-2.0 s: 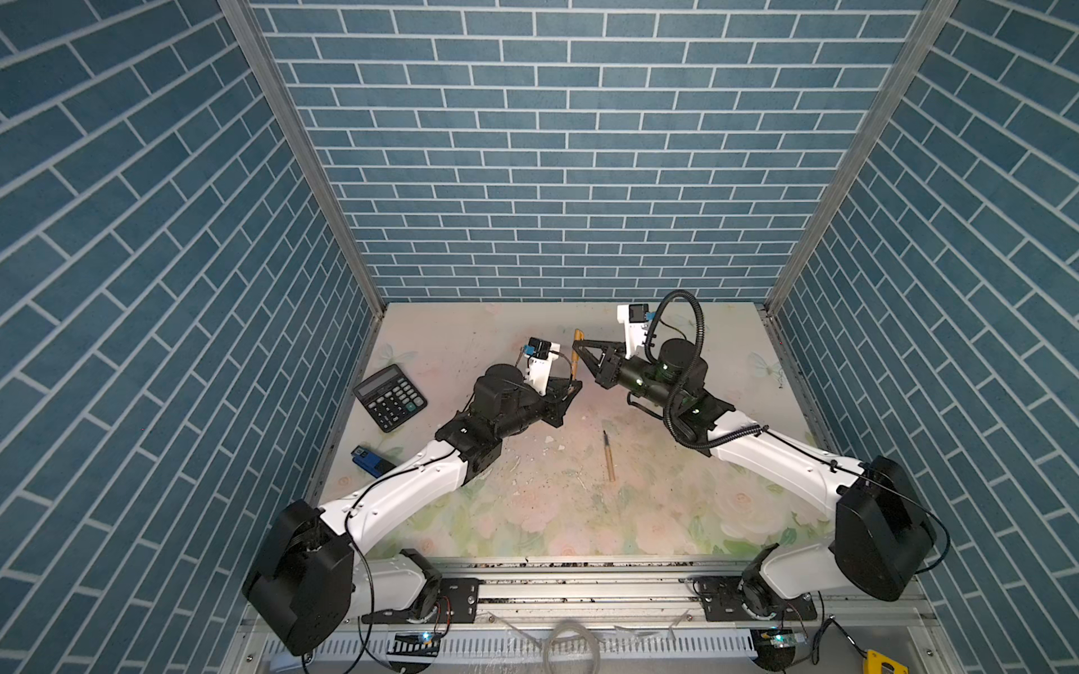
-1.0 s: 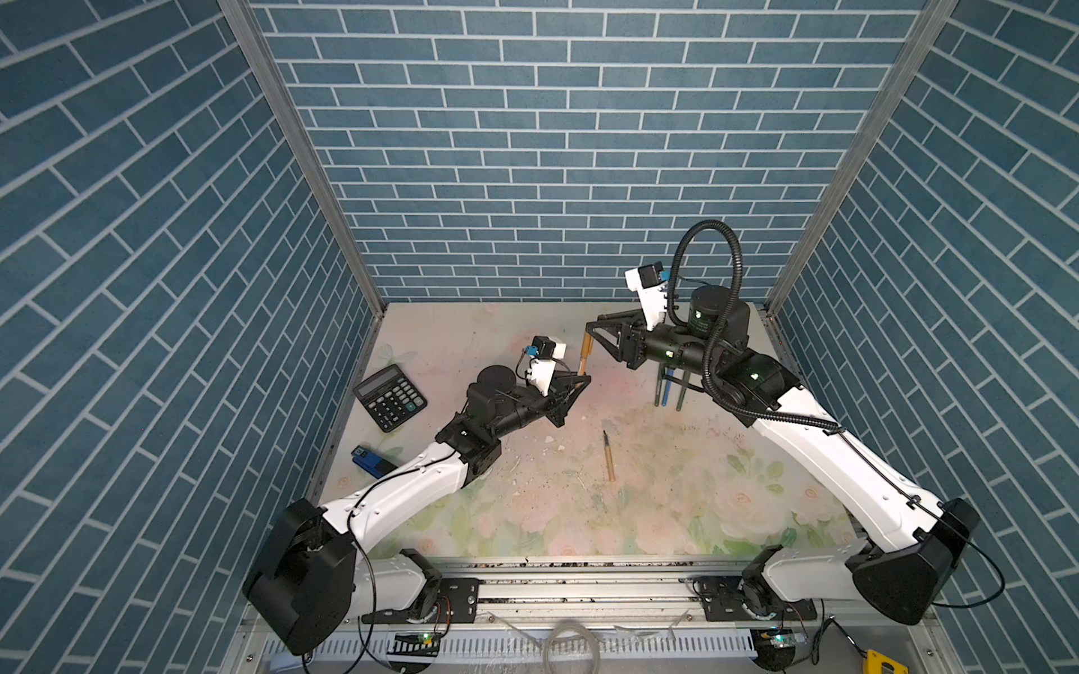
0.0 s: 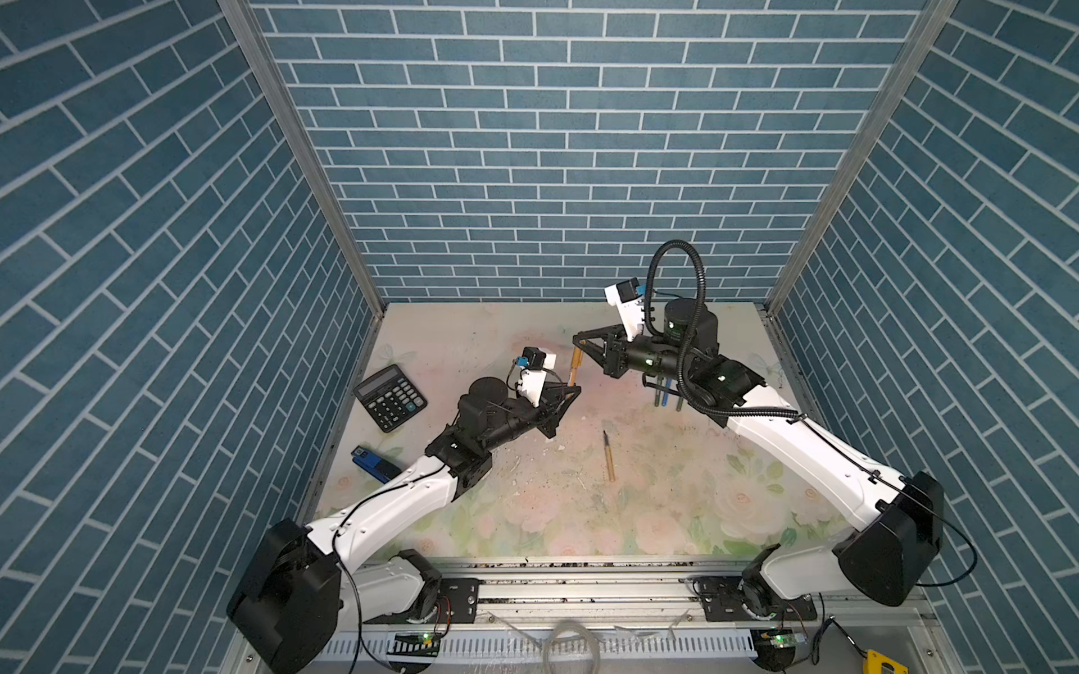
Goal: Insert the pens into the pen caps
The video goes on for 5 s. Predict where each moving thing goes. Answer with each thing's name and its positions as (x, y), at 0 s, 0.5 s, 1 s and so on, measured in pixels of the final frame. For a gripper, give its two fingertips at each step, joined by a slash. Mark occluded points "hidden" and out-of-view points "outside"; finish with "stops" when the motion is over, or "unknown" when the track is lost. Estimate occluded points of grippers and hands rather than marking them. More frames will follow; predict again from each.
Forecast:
capped orange-brown pen: (573, 371) (560, 376) (550, 381) (546, 381) (539, 339) (539, 325) (563, 337) (563, 337) (569, 329) (587, 307) (623, 349)
robot's left gripper: (576, 385)/(579, 388) (562, 388)/(565, 390) (552, 393)/(555, 395) (548, 394)/(551, 396) (547, 359)/(551, 361) (547, 341)/(550, 343) (572, 359)/(575, 361) (572, 359)/(575, 361) (571, 359)/(576, 362) (543, 346)/(576, 358) (523, 349)/(559, 352)
robot's right gripper: (574, 340)/(577, 339) (560, 349)/(563, 347) (551, 358)/(554, 357) (546, 362)/(549, 360) (551, 360)/(559, 354) (560, 364)/(574, 352) (562, 365)/(576, 353) (561, 347)/(573, 339) (555, 343)/(558, 341) (579, 305)/(583, 303) (635, 348)/(639, 349)

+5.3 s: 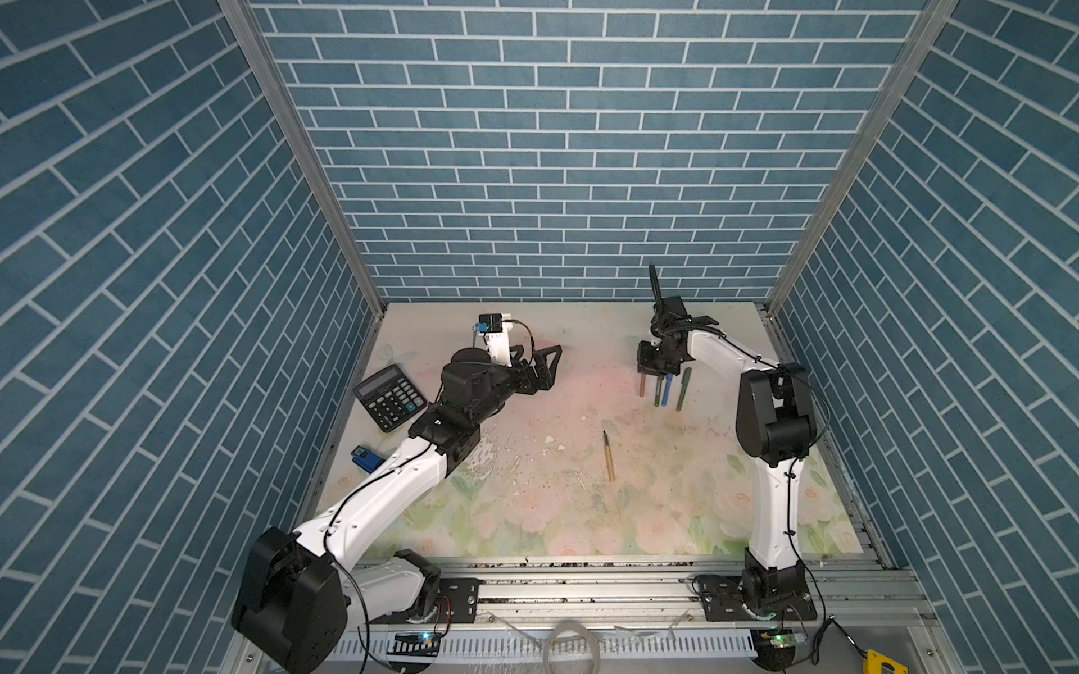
robot's left gripper: (524, 347)/(559, 349) (524, 350)/(559, 350) (524, 350)/(558, 350) (524, 350)/(558, 350) (524, 350)/(558, 350) (541, 358)/(572, 359) (595, 382)/(630, 393) (602, 384)/(636, 396) (603, 381)/(636, 390) (603, 393)/(636, 405) (600, 385)/(632, 394)
robot's right gripper: (639, 370)/(642, 371) (642, 378)/(645, 379) (641, 378)/(649, 380) (642, 382)/(655, 384) (629, 388)/(645, 390) (626, 373)/(640, 378) (623, 370)/(635, 379) (623, 367)/(633, 378) (623, 377)/(633, 387) stops

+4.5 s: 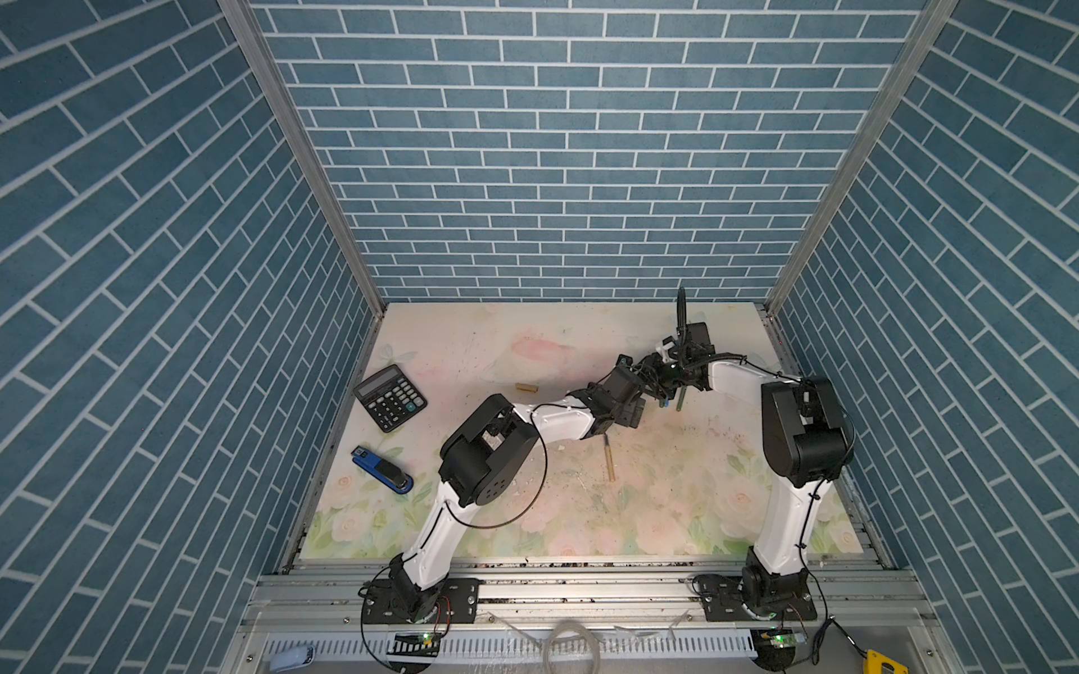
robot's left gripper: (603, 393)/(636, 405) (600, 385)/(632, 394) (601, 388)/(632, 397) (586, 359)/(621, 367) (454, 360)/(491, 347) (461, 363)/(496, 351) (463, 363)/(497, 350) (463, 362)/(497, 349) (464, 359)/(496, 346) (471, 359)/(502, 346) (518, 374)/(550, 368)
robot's right gripper: (626, 375)/(636, 386) (626, 381)/(636, 392) (629, 387)/(639, 398) (635, 364)/(646, 370) (554, 385)/(569, 385) (525, 373)/(543, 370) (516, 392)/(528, 388) (522, 391)/(527, 388) (535, 399)/(540, 396) (571, 391)/(577, 389) (636, 432)/(642, 431)

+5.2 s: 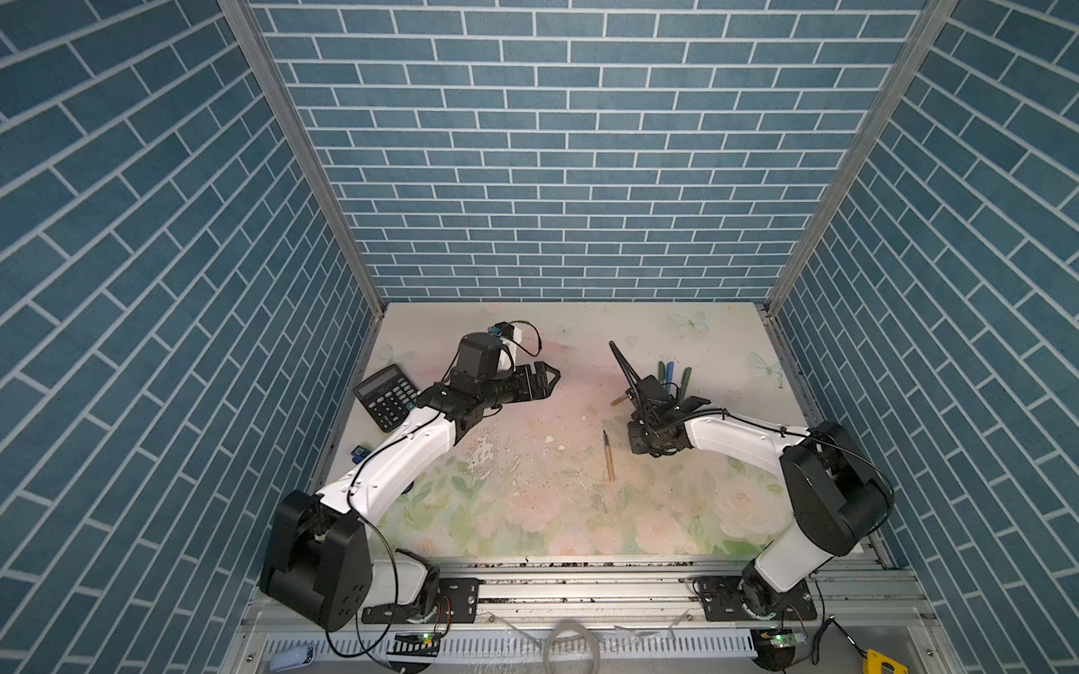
tan pen with dark tip: (609, 455) (609, 455) (609, 455) (612, 454) (609, 438) (609, 413) (622, 375) (619, 372) (612, 372) (609, 371) (600, 366)
robot's left gripper: (528, 379)/(559, 375) (528, 380)/(560, 376) (521, 371)/(555, 367) (518, 369)/(553, 364) (518, 368)/(553, 364) (527, 368)/(553, 362) (591, 372)/(609, 384) (605, 385)/(616, 397) stops
robot's right gripper: (640, 440)/(646, 440) (636, 446)/(648, 445) (612, 429)/(625, 428) (607, 450)/(617, 448) (609, 451)/(612, 450) (604, 408)/(608, 408) (624, 369)/(628, 368) (619, 365)/(622, 364) (611, 368)/(614, 367) (607, 367)/(609, 366) (602, 372)/(609, 371)

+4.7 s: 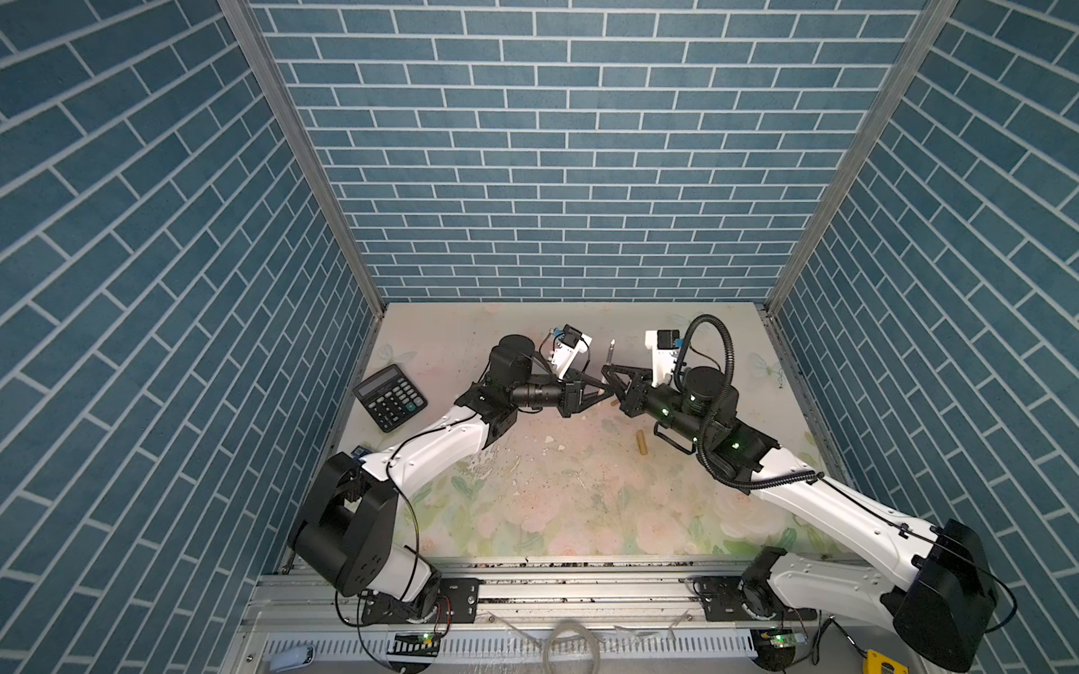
tan pen with dark tip: (609, 371) (596, 364) (584, 358) (583, 358) (584, 359) (585, 359) (584, 360) (590, 372) (599, 379) stops
orange pen cap: (641, 441) (641, 441) (641, 441) (641, 441) (641, 441) (644, 440) hidden (633, 354) (623, 324) (614, 324) (611, 331)
robot's left gripper: (611, 390)/(614, 392) (608, 385)/(610, 387) (589, 372)/(592, 374) (588, 372)/(591, 374) (590, 375)/(593, 377) (590, 375)/(594, 377) (588, 376)/(592, 378) (596, 387)/(600, 390) (602, 394)/(605, 397) stops
robot's right gripper: (605, 367)/(608, 367) (606, 376)/(615, 375) (647, 407)/(654, 408) (641, 440)/(649, 440) (640, 443)/(647, 443) (638, 441)/(643, 441) (636, 407)/(641, 407) (627, 354)/(632, 354) (620, 320)/(624, 318) (610, 324)/(613, 323) (607, 331)/(611, 330)

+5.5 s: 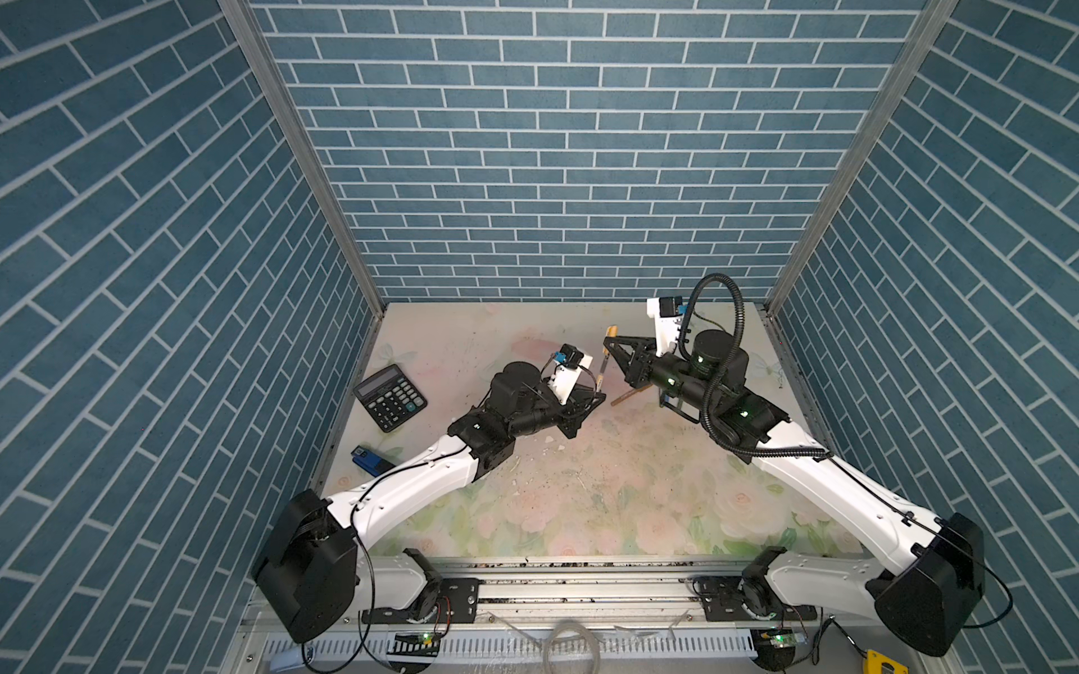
robot's right gripper: (606, 340)/(609, 339) (609, 343)/(612, 342) (611, 334)/(614, 333) (609, 344)/(612, 343) (608, 347)/(612, 347) (607, 350)/(610, 350) (608, 352)/(611, 352) (607, 358)/(610, 357) (601, 365)/(604, 364) (592, 367)/(601, 364) (597, 324)/(608, 321)

